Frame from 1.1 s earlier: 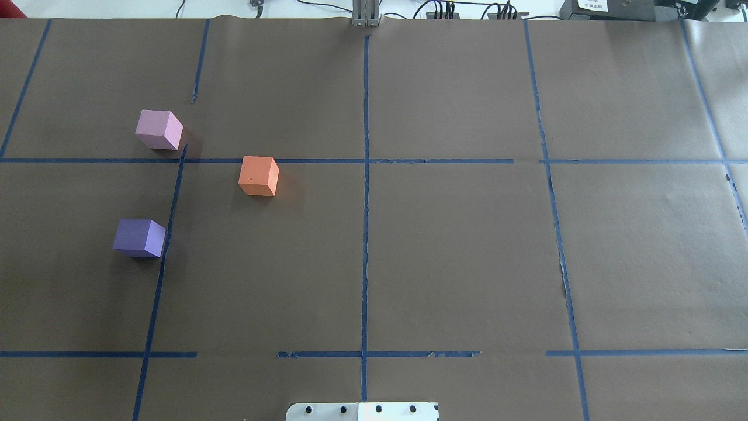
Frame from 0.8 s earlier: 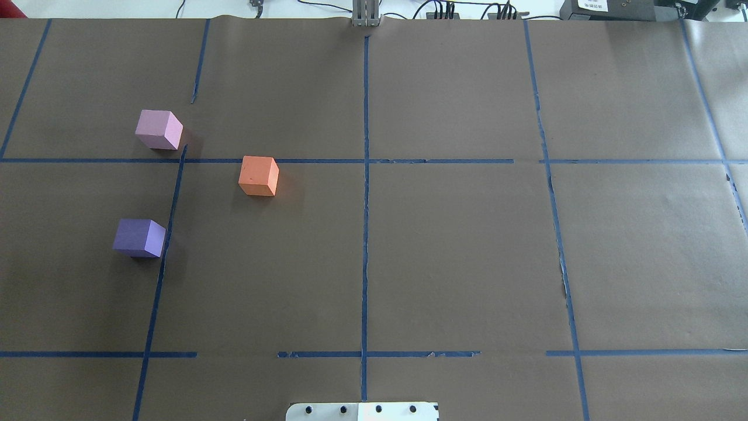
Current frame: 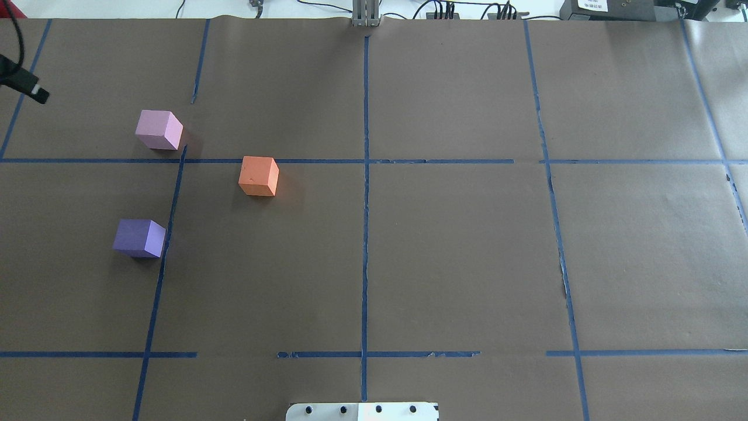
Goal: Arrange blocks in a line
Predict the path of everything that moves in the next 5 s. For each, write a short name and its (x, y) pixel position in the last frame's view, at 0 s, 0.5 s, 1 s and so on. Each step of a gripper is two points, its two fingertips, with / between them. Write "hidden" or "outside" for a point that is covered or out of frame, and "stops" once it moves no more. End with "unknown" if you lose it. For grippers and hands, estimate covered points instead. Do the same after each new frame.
orange block: (258, 175) (258, 175) (258, 175) (258, 175) (258, 175) (245, 171) (190, 163) (147, 166) (148, 173) (152, 179) (152, 179)
robot's left gripper: outside/(41, 98) (144, 120)/(189, 123) (212, 148)/(255, 148) (230, 163)/(271, 163) (234, 171)/(273, 172) (240, 173)/(264, 174) (164, 154)/(188, 155) (132, 163)/(156, 165) (136, 174)/(160, 176) (124, 173)/(166, 176) (62, 135)/(108, 139)

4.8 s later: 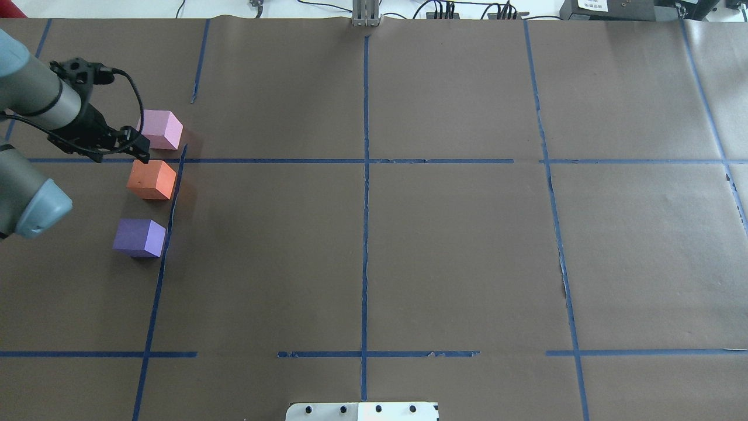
robot's left gripper: (102, 158)/(145, 160) outside/(4, 122) outside outside stops

